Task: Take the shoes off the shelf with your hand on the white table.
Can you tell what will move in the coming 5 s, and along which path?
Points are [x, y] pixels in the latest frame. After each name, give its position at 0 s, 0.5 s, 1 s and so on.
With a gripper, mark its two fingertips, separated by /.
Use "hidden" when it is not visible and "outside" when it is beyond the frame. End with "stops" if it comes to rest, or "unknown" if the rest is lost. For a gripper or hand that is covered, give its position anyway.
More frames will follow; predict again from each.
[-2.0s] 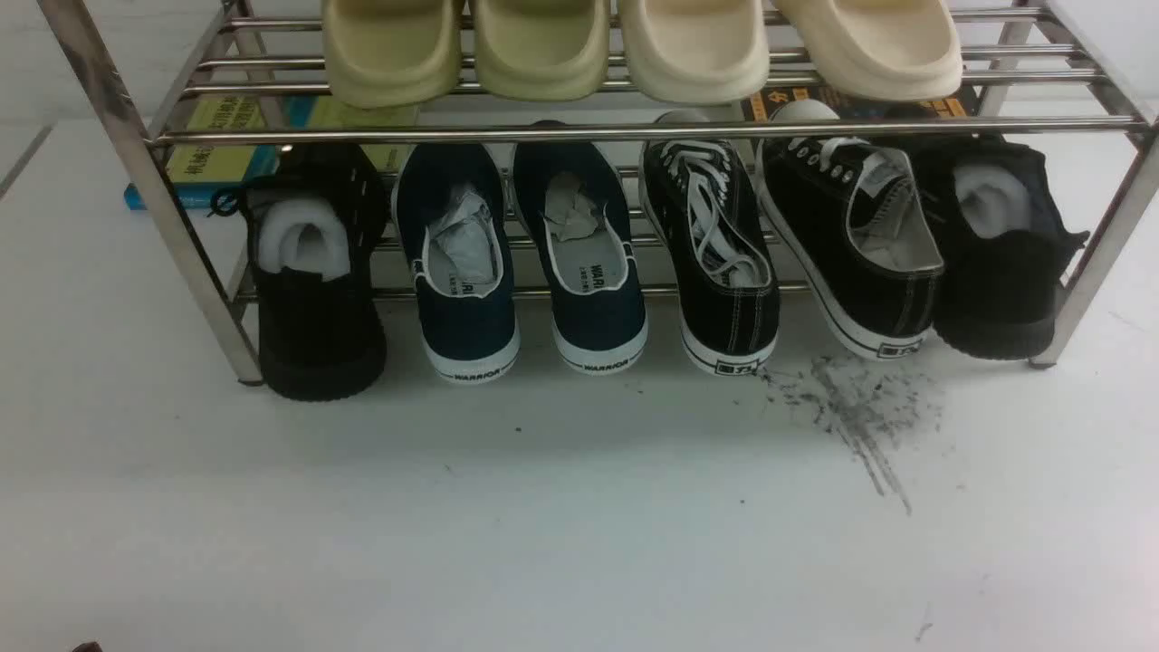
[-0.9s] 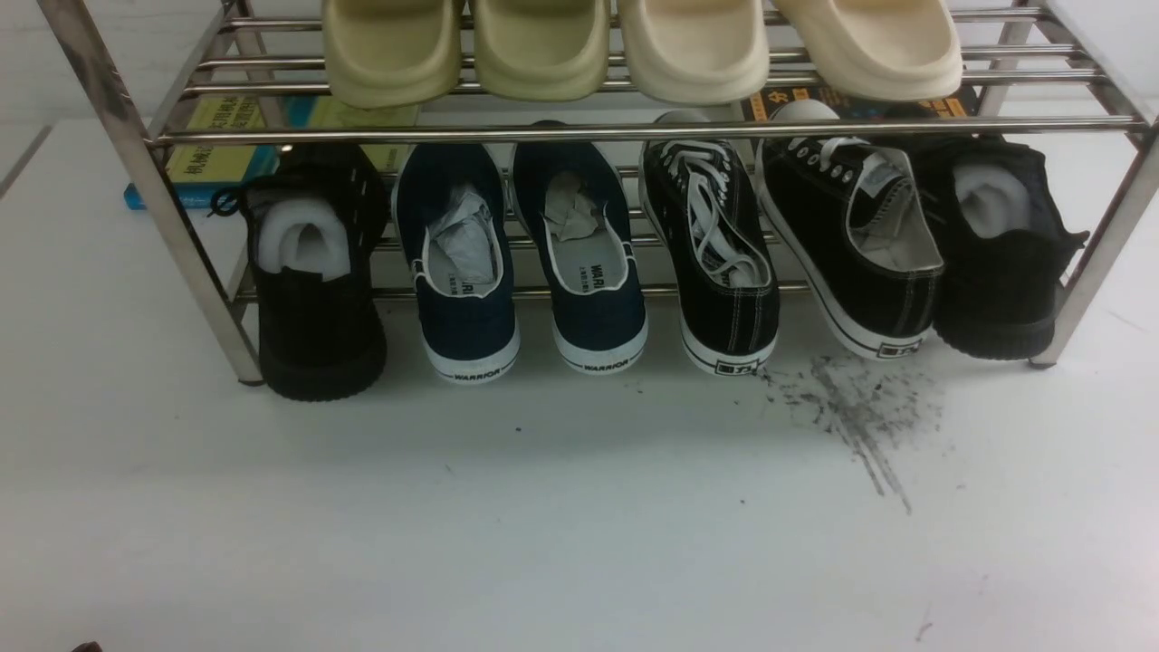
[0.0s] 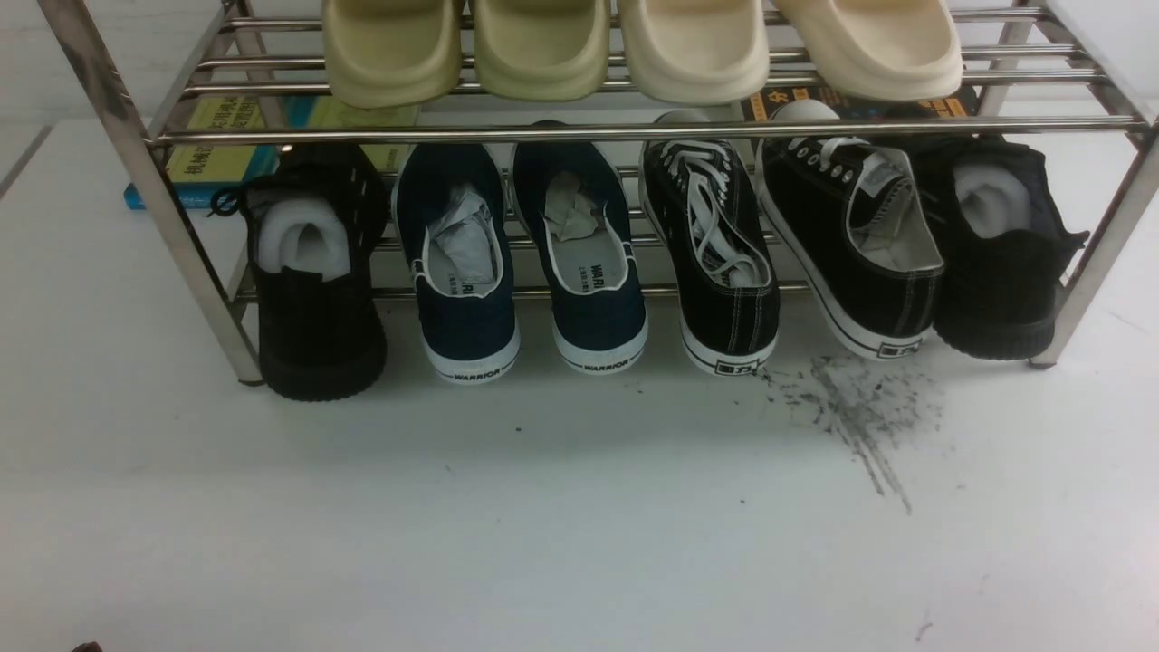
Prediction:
black canvas sneaker with white laces: [851, 232] [851, 232] [851, 232] [851, 232] [851, 232] [851, 232] [875, 237] [976, 255] [1024, 279] [1006, 285] [910, 239]
black canvas sneaker with white laces: [713, 244] [713, 244] [713, 244] [713, 244] [713, 244] [713, 244] [713, 244] [713, 244] [716, 255] [719, 267] [725, 255]
all-black knit shoe: [982, 235] [982, 235] [982, 235] [982, 235] [982, 235] [982, 235] [982, 236] [985, 237] [992, 261] [1003, 281] [1014, 263]
robot's right gripper: outside outside outside [958, 371]/[960, 371] [884, 253]/[906, 245] [817, 290]/[872, 267] [859, 292]/[861, 291] [947, 274]/[950, 273] [1013, 290]/[1017, 289] [1004, 284]/[1009, 282] [841, 213]/[845, 212]

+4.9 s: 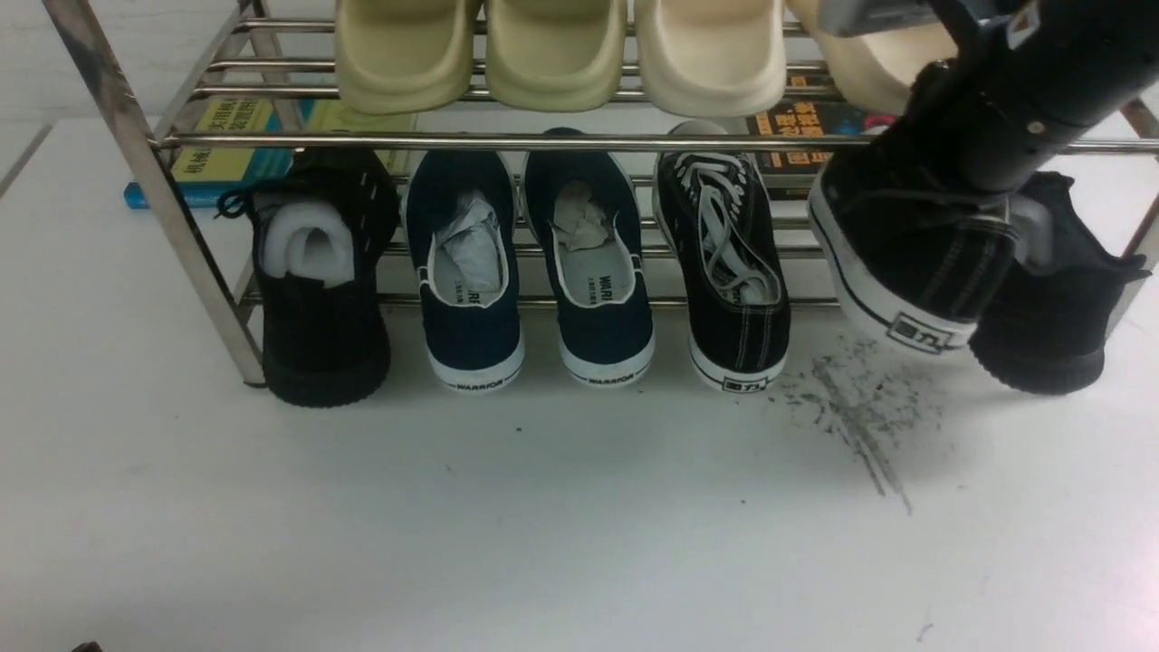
black canvas sneaker with white laces: [915, 246] [891, 209] [928, 223] [1005, 272] [1041, 511] [878, 598] [822, 586] [771, 576] [747, 563] [749, 544] [750, 527]
all-black knit shoe: [1016, 266] [1004, 248] stops
robot's right gripper: [862, 233]/[866, 232] [825, 203]/[829, 202] [868, 255]/[873, 253] [960, 272]/[966, 271] [1048, 514]/[1052, 512] outside outside outside/[742, 650] [665, 613]/[672, 611] [710, 629]/[738, 624] [714, 620]/[793, 592]

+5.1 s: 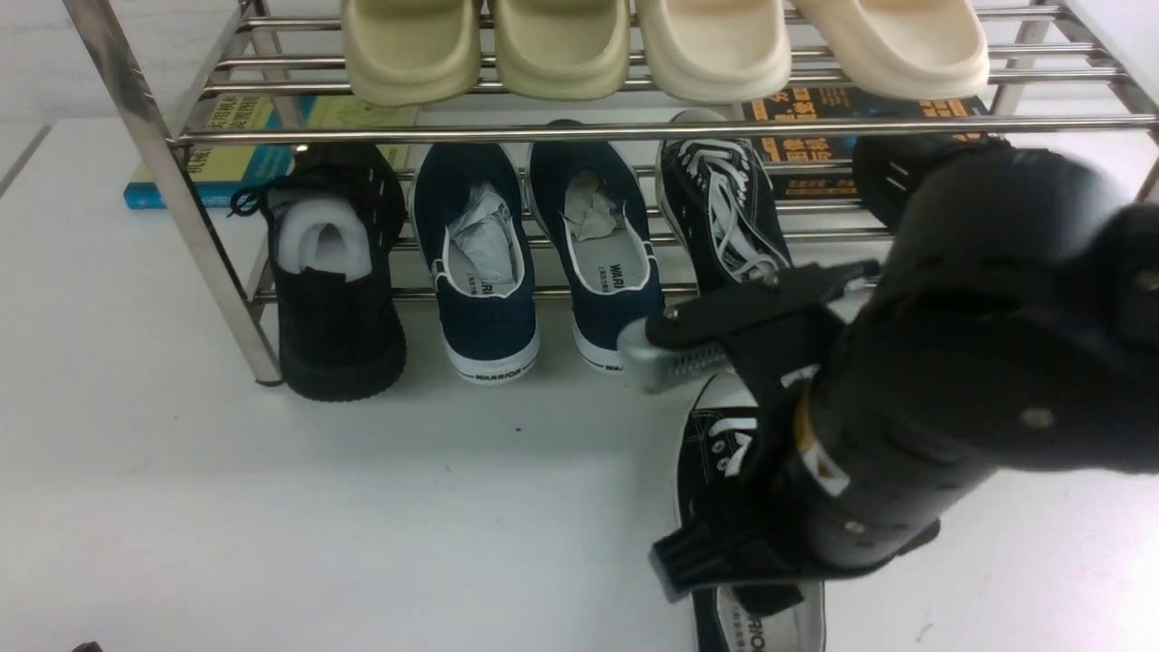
black canvas sneaker with white laces: [732, 244] [732, 244] [732, 244] [736, 247] [806, 275] [1004, 355] [981, 426] [959, 497] [933, 515] [906, 521] [895, 522]
robot's right gripper: [729, 589]/[807, 556] [759, 259]/[759, 259] [704, 253]/[754, 249] [694, 289]/[741, 276] [791, 288]/[793, 288] [1021, 390]/[1024, 389] [1024, 608]/[1027, 607] [962, 505]/[966, 504] [903, 591]/[907, 590] [851, 598]/[857, 597] [863, 647]/[918, 629]

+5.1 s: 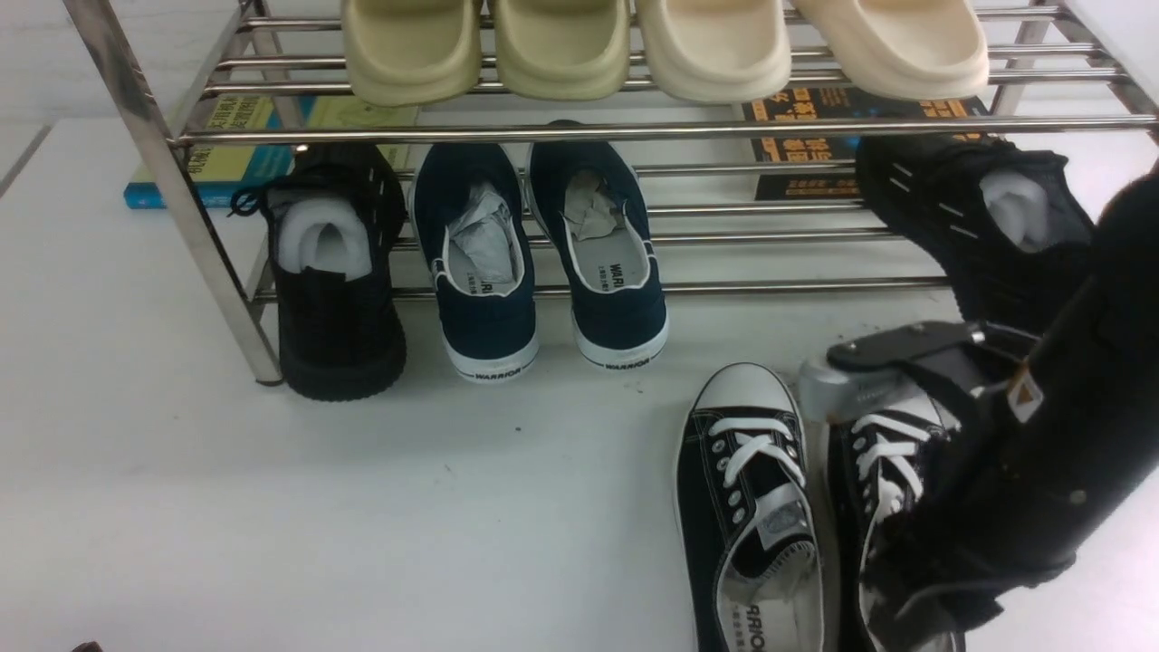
robot's right gripper: [876, 644]/[926, 618] outside outside outside outside outside outside outside outside stops

